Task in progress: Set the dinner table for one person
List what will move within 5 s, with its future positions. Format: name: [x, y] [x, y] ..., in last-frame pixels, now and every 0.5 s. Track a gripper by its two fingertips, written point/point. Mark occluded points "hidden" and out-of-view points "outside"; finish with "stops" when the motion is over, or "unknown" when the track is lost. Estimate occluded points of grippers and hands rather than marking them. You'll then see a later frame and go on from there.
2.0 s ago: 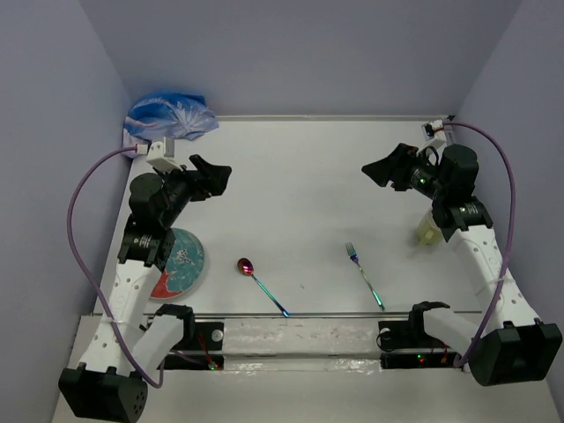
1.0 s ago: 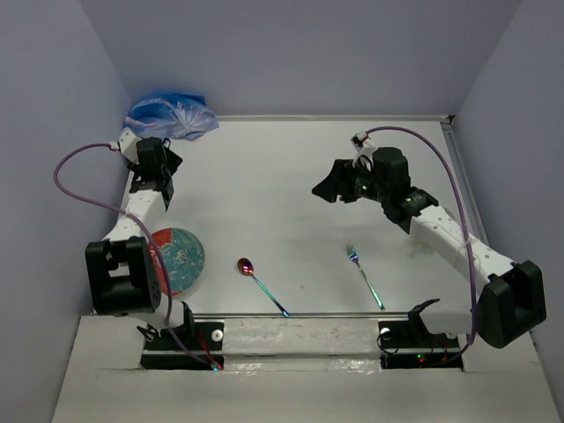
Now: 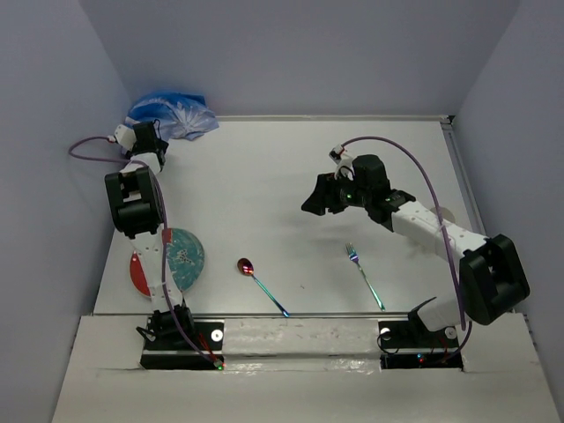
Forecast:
blue Elsa placemat cloth: [167, 120] [167, 120] [171, 119] [246, 150] [259, 160] [271, 167] [260, 159] [233, 177] [241, 180] [284, 163] [295, 172]
robot's left gripper: [153, 158]/[159, 146] [150, 153]/[153, 147] [167, 146]/[167, 146] [266, 129]/[266, 129] [281, 123]/[281, 123] [305, 51]/[305, 51] [200, 70]/[200, 70] [181, 96]/[181, 96] [185, 109]/[185, 109] [204, 125]/[204, 125] [215, 172]/[215, 172]
robot's right gripper: [301, 207]/[312, 204] [300, 208]/[311, 205] [303, 203]/[316, 200] [322, 189]/[338, 186] [316, 207]/[335, 205] [313, 178]/[332, 173] [302, 196]/[322, 192] [278, 199]/[297, 196] [273, 189]/[273, 189] [329, 114]/[336, 113] [330, 181]/[348, 180]

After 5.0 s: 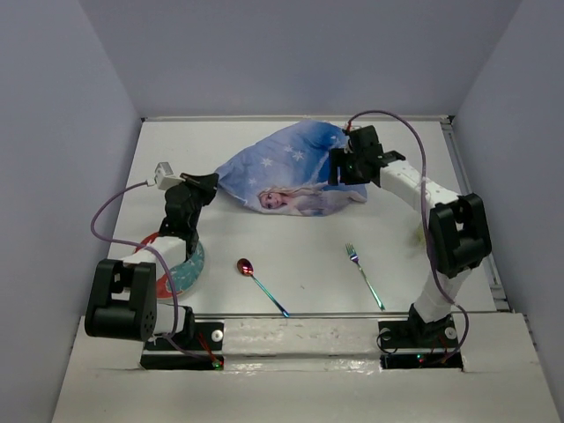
blue Elsa placemat cloth: [295, 172] [296, 172] [295, 172] [312, 181] [317, 192] [316, 193] [315, 192] [312, 189] [307, 183] stops
robot's left gripper: [215, 172]/[215, 172] [216, 166]/[216, 166] [216, 166]/[216, 166] [219, 167]/[219, 167] [219, 179]/[219, 179] [218, 185]/[218, 185] [217, 186]/[218, 185] [215, 189]/[218, 185] [209, 204]/[217, 195] [209, 229]/[217, 221] [208, 227]/[216, 219]
robot's right gripper: [331, 181]/[348, 180] [359, 194]/[376, 198] [350, 187]/[350, 187] [359, 156]/[375, 160] [362, 193]/[380, 198] [367, 239]/[382, 247] [365, 244]/[377, 252] [369, 233]/[369, 233] [375, 196]/[375, 196] [380, 190]/[380, 190] [380, 187]/[380, 187]

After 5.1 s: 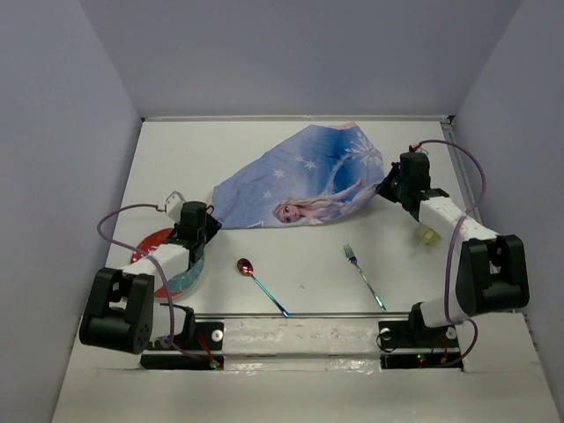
blue Elsa placemat cloth: [305, 182] [305, 182] [302, 179] [286, 173] [292, 182] [288, 117] [289, 162] [293, 184] [297, 188] stops
robot's left gripper: [208, 228]/[216, 220] [210, 223]/[213, 221] [213, 209]/[213, 209] [192, 123]/[192, 123] [191, 104]/[191, 104] [177, 75]/[177, 75] [208, 196]/[208, 196] [207, 217]/[207, 217] [205, 228]/[205, 228] [203, 234]/[207, 228] [192, 209]/[203, 199]
robot's right gripper: [380, 187]/[380, 187] [378, 187]/[378, 187] [376, 185]/[376, 185] [405, 131]/[405, 131] [408, 98]/[408, 98] [409, 70]/[409, 70] [379, 194]/[379, 194] [382, 221]/[382, 221] [389, 228]/[389, 228] [389, 226]/[394, 230] [379, 204]/[394, 213]

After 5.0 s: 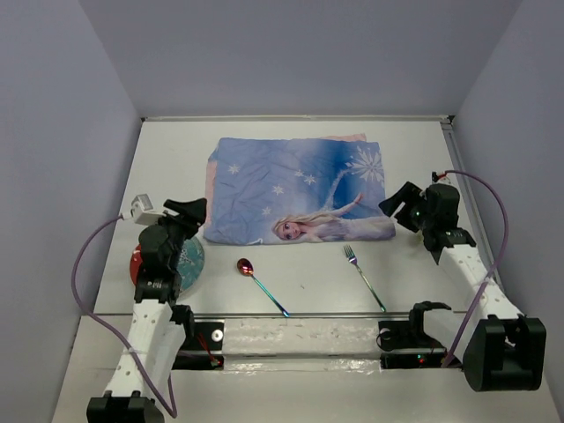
red and teal plate: [167, 263] [167, 263] [167, 263] [166, 263] [171, 254] [219, 193] [284, 177] [299, 183] [298, 191] stops
robot's left gripper: [192, 209]/[203, 198] [167, 163]/[187, 158] [168, 170]/[195, 168] [166, 172]/[194, 171] [146, 177]/[174, 168] [127, 186]/[154, 172] [156, 178]/[185, 169] [162, 178]/[191, 170] [165, 177]/[194, 171] [204, 188]/[231, 198] [213, 205]/[239, 217]
robot's right gripper: [379, 204]/[394, 213] [281, 209]/[297, 206] [210, 249]/[222, 247] [197, 259]/[204, 259] [192, 254]/[192, 254] [237, 197]/[237, 197] [319, 175]/[319, 175] [322, 190]/[322, 190] [323, 186]/[339, 194] [418, 175]/[441, 191] [426, 200]/[444, 212]

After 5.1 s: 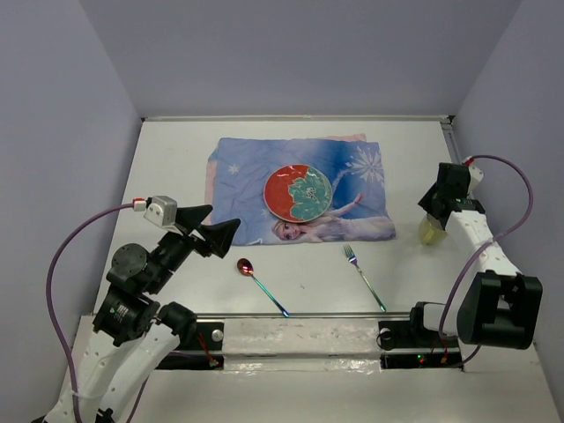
yellow-green mug: [436, 226] [413, 189] [379, 153] [365, 145] stops
iridescent fork: [362, 274] [362, 274] [362, 274] [362, 274] [362, 274] [362, 274] [362, 274] [337, 240] [292, 207] [246, 194] [245, 197]
robot's left gripper: [213, 206]/[239, 218] [212, 206]/[239, 218] [213, 205]/[240, 216] [210, 203]/[237, 211] [206, 201]/[235, 208] [202, 200]/[231, 206] [199, 200]/[228, 205] [199, 200]/[228, 205] [187, 201]/[217, 201] stops
robot's right gripper: [430, 203]/[438, 209] [424, 191]/[424, 191] [364, 128]/[364, 128] [352, 136]/[362, 134] [337, 155]/[362, 151] [343, 254]/[359, 253] [358, 275]/[373, 276] [360, 271]/[360, 271] [276, 177]/[276, 177] [247, 197]/[247, 197] [247, 194]/[247, 194]

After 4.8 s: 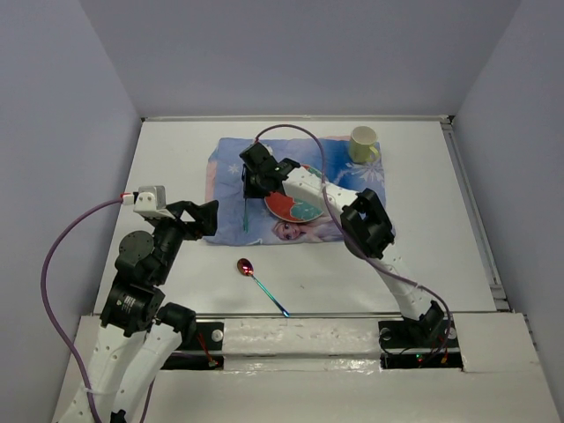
iridescent spoon: [259, 283] [259, 283] [259, 283] [259, 283] [258, 283] [290, 209] [346, 187] stops
robot's right gripper: [246, 196]/[246, 196] [245, 196]/[250, 197] [239, 190]/[251, 190] [262, 293]/[272, 285] [259, 282]/[259, 282] [289, 209]/[289, 209] [348, 186]/[348, 186] [348, 195]/[348, 195] [347, 190]/[347, 190] [342, 187]/[352, 187] [356, 168]/[367, 168]

